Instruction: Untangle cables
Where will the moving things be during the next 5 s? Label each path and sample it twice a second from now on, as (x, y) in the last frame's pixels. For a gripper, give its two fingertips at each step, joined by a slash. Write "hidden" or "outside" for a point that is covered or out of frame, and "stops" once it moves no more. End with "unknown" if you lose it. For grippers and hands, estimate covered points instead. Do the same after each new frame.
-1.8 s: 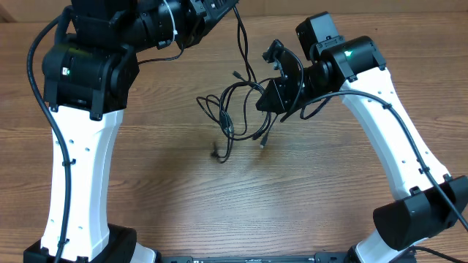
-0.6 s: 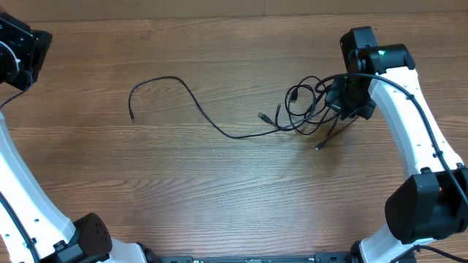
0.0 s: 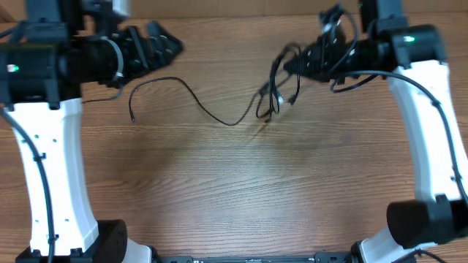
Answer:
black cable: (216, 101) (228, 96) (235, 94) (235, 95) (235, 96) (226, 88) (203, 66) (146, 65) (144, 69) (169, 76) (189, 81)
black cable: (278, 82) (280, 74) (280, 70) (279, 71) (278, 72) (283, 85) (297, 115) (301, 118) (303, 121) stops
thin black cable: (284, 79) (286, 71) (288, 66) (287, 68) (287, 69) (295, 81) (314, 108) (318, 110) stops
robot's left gripper: (151, 64)/(185, 48) (202, 71)/(238, 74) (229, 80)/(252, 96) (238, 76)/(251, 95) (251, 84)/(256, 91) (247, 66)/(247, 66) outside outside outside outside (152, 2)/(152, 2)
robot's right gripper: (287, 65)/(287, 65) (288, 31)/(288, 31) (287, 36)/(287, 36) (286, 39)/(286, 39) (281, 43)/(281, 43) (319, 73)/(319, 73) (345, 98)/(345, 98) (322, 109)/(331, 113) (279, 98)/(309, 112) (227, 105)/(245, 96) (198, 114)/(213, 96)

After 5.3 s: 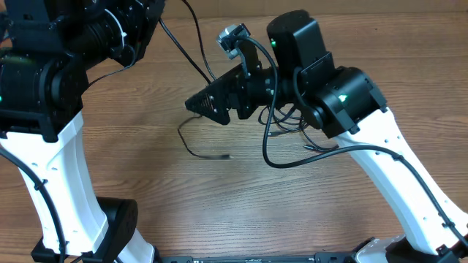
black cable: (194, 82) (185, 105) (200, 127) (226, 133) (239, 128) (244, 124) (247, 126) stops
robot's left gripper: (162, 6)/(162, 5) (144, 19)/(144, 19) (127, 46)/(148, 28) (159, 42)/(195, 40) (190, 39)/(222, 61) (205, 38)/(227, 76) (216, 33)/(231, 73) (232, 31)/(240, 72) (237, 35)/(244, 73) (243, 41)/(246, 66) (246, 53)/(246, 54)
robot's right gripper: (190, 102)/(213, 86) (207, 94)/(207, 94) (196, 85)/(196, 85) (215, 86)/(215, 86) (243, 74)/(243, 74) (243, 69)/(243, 69) (246, 70)/(246, 70) (245, 70)/(245, 70) (241, 72)/(241, 72) stops

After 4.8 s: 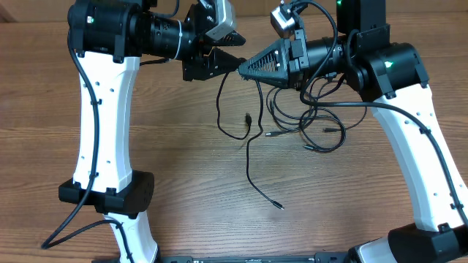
black cable: (246, 127) (250, 126) (242, 124) (241, 129) (246, 118) (236, 121) (241, 121) (235, 127) (238, 110) (224, 62) (216, 38)
robot's left gripper: (244, 44)/(246, 63) (245, 47)/(246, 62) (241, 37)/(246, 74) (244, 52)/(244, 53) (229, 29)/(236, 47) (226, 23)/(244, 54) (236, 39)/(242, 79) (244, 48)/(246, 66) (245, 39)/(245, 39) (202, 0)/(202, 1) outside
robot's right gripper: (241, 73)/(241, 73) (241, 72)/(241, 72) (237, 73)/(237, 73) (229, 76)/(230, 77) (235, 73)/(235, 73) (233, 73)/(233, 73) (233, 71)/(233, 71) (227, 77)/(227, 77) (227, 78)/(230, 84) (260, 77)/(289, 95) (280, 85)/(315, 102)

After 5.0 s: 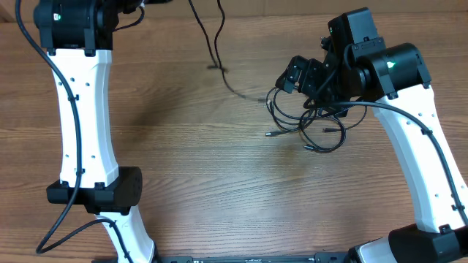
black cable: (216, 38) (197, 34) (191, 29) (146, 30) (97, 49) (77, 58) stops
robot's left gripper: outside outside outside outside (31, 49)/(31, 48) outside/(1, 62) (75, 66)/(101, 51) (100, 55)/(128, 39) (157, 52)/(191, 46) (163, 58)/(199, 55) (179, 92)/(216, 93)

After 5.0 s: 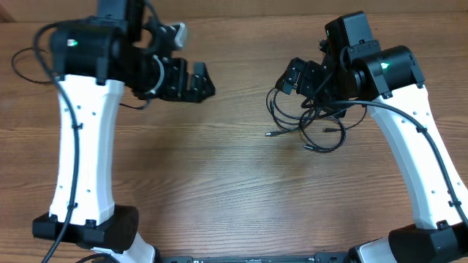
robot's left gripper: (179, 92)/(216, 93) (191, 97)/(229, 103) (190, 93)/(229, 100) (190, 95)/(229, 100) (196, 98)/(234, 102) (222, 109)/(259, 117) (253, 120)/(280, 129) (265, 109)/(291, 116) (270, 100)/(289, 102) (270, 110)/(284, 110) (267, 112)/(280, 112)
robot's right gripper: (280, 86)/(314, 103) (280, 86)/(314, 103) (280, 86)/(314, 103) (280, 86)/(314, 103) (276, 79)/(310, 97) (340, 89)/(373, 115) (392, 103)/(426, 133) (395, 99)/(429, 129) stops

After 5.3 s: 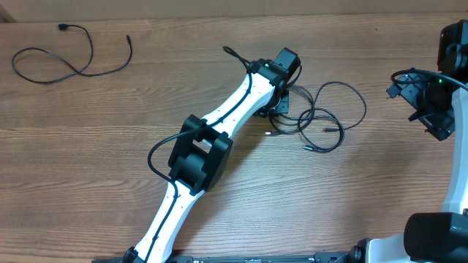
robot's left gripper: (269, 111)/(270, 111) (259, 105)/(259, 105) (239, 94)/(272, 92) (239, 93)/(272, 91) (239, 93)/(272, 91) (239, 93)/(272, 91) (239, 93)/(272, 91) (245, 94)/(279, 92) (227, 82)/(260, 77) (250, 89)/(278, 88) (231, 97)/(264, 97)
robot's right gripper: (395, 98)/(429, 128) (395, 98)/(429, 128) (395, 98)/(429, 128) (395, 98)/(429, 128) (395, 98)/(429, 128) (395, 98)/(429, 128) (395, 98)/(429, 128) (395, 98)/(429, 128) (392, 92)/(424, 122) (353, 80)/(381, 109) (341, 82)/(371, 107)

